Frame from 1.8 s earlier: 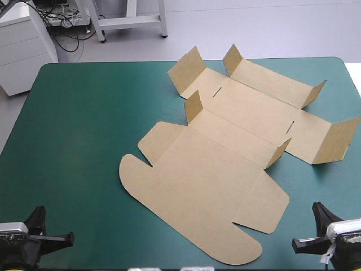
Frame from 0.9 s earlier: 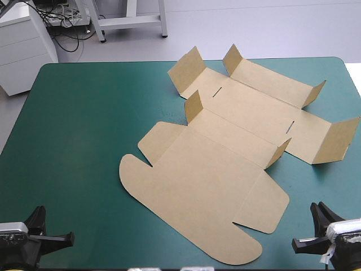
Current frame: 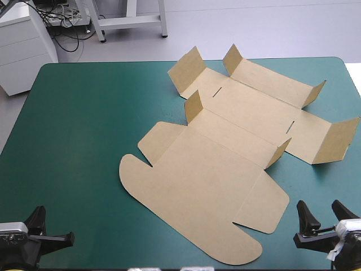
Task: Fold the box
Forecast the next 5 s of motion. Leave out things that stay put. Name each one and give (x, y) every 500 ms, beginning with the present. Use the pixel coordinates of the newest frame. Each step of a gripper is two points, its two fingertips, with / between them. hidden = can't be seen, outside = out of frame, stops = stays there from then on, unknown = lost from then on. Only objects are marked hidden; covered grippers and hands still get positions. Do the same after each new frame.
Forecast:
brown cardboard box blank: (232, 154) (232, 154) (232, 154) (232, 154) (232, 154) (228, 154) (218, 161) (202, 174) (195, 180) stops
right gripper: (301, 201)/(336, 200) (296, 180)/(327, 188) (282, 162)/(308, 171) (268, 144)/(288, 154) (270, 149)/(281, 154) (271, 150)/(276, 152) (257, 137)/(260, 137) (218, 126)/(220, 124) (195, 129)/(195, 127) (191, 126)/(193, 120) (208, 108)/(216, 101)

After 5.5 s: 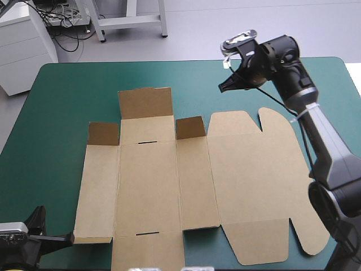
left gripper: (38, 207)/(43, 206) (38, 207)/(43, 206) (38, 207)/(43, 206) (37, 207)/(45, 206) (29, 208)/(53, 205) (21, 204)/(56, 200) (43, 185)/(63, 192) (78, 175)/(82, 191) (92, 181)/(95, 192) (102, 190)/(99, 198) (111, 199)/(104, 205)
right gripper: (235, 85)/(250, 81) (269, 120)/(286, 116) (294, 163)/(311, 158) (303, 184)/(316, 182) (308, 197)/(313, 196) stops

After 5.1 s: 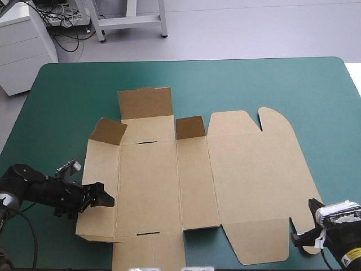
brown cardboard box blank: (197, 181) (189, 181) (179, 177) (171, 175) (181, 164) (194, 168) (199, 172) stops
left gripper: (114, 202)/(105, 207) (101, 200)/(97, 204) (91, 178)/(89, 181) (100, 130)/(98, 131) (136, 104)/(135, 101) (157, 108)/(156, 104) (169, 112)/(169, 108) (172, 112)/(172, 108) stops
right gripper: (310, 199)/(314, 199) (310, 199)/(314, 199) (310, 199)/(314, 199) (310, 199)/(314, 199) (310, 199)/(314, 199) (310, 199)/(314, 199) (309, 198)/(314, 195) (302, 189)/(312, 175) (288, 184)/(290, 164) (276, 118)/(275, 98) (273, 102)/(272, 83)

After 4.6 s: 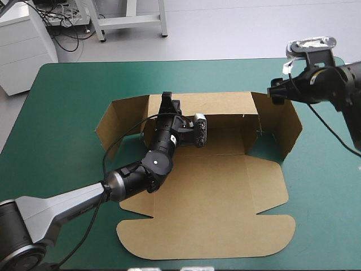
left gripper: (173, 112)/(173, 108) (172, 112)/(172, 108) (171, 112)/(171, 108) (170, 111)/(170, 107) (170, 111)/(170, 107) (170, 111)/(170, 107) (170, 111)/(170, 107) (170, 111)/(170, 107) (169, 111)/(169, 107) (168, 110)/(167, 106) (168, 113)/(165, 103)
right gripper: (274, 102)/(272, 81) (273, 102)/(272, 84) (272, 103)/(272, 87) (270, 107)/(271, 92) (267, 122)/(271, 106) (260, 137)/(265, 124) (249, 140)/(255, 135) (237, 139)/(242, 135) (235, 133)/(239, 129) (239, 122)/(244, 119) (241, 117)/(246, 114)

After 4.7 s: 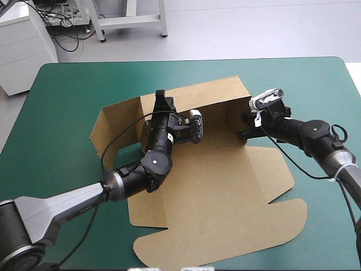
brown cardboard box blank: (201, 171) (202, 171) (205, 170) (213, 159) (211, 153) (210, 154) (210, 156) (211, 159) (209, 164) (208, 173) (210, 177)
left gripper: (167, 110)/(166, 106) (169, 115)/(165, 102) (174, 121)/(166, 101) (186, 134)/(180, 113) (197, 144)/(190, 124) (205, 143)/(199, 126) (161, 104)/(164, 85) (84, 92)/(83, 82) (71, 121)/(74, 109) (65, 131)/(67, 119) (67, 130)/(67, 117)
right gripper: (241, 117)/(246, 115) (241, 116)/(246, 114) (243, 114)/(248, 112) (253, 105)/(257, 103) (253, 101)/(258, 99) (252, 101)/(256, 99) (250, 103)/(255, 101) (249, 105)/(254, 104) (247, 109)/(252, 108) (253, 114)/(258, 114) (254, 121)/(260, 121)

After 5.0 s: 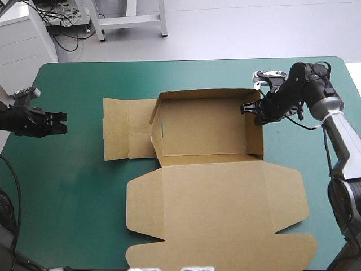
brown cardboard box blank: (210, 177) (209, 178) (209, 178) (209, 178) (209, 178) (209, 178) (211, 180) (216, 183) (206, 160) (204, 156) (199, 151)
left gripper: (67, 130)/(67, 117) (68, 129)/(67, 117) (68, 129)/(67, 116) (68, 129)/(67, 116) (68, 129)/(67, 116) (68, 129)/(67, 116) (68, 129)/(67, 116) (68, 129)/(67, 116) (69, 128)/(68, 115) (70, 126)/(69, 114) (71, 121)/(71, 110)
right gripper: (254, 121)/(259, 121) (248, 122)/(261, 122) (243, 120)/(265, 121) (244, 115)/(277, 115) (245, 119)/(278, 118) (242, 130)/(271, 129) (245, 133)/(261, 132) (251, 131)/(256, 129) (259, 110)/(264, 109) (263, 106)/(268, 105) (260, 102)/(265, 101)

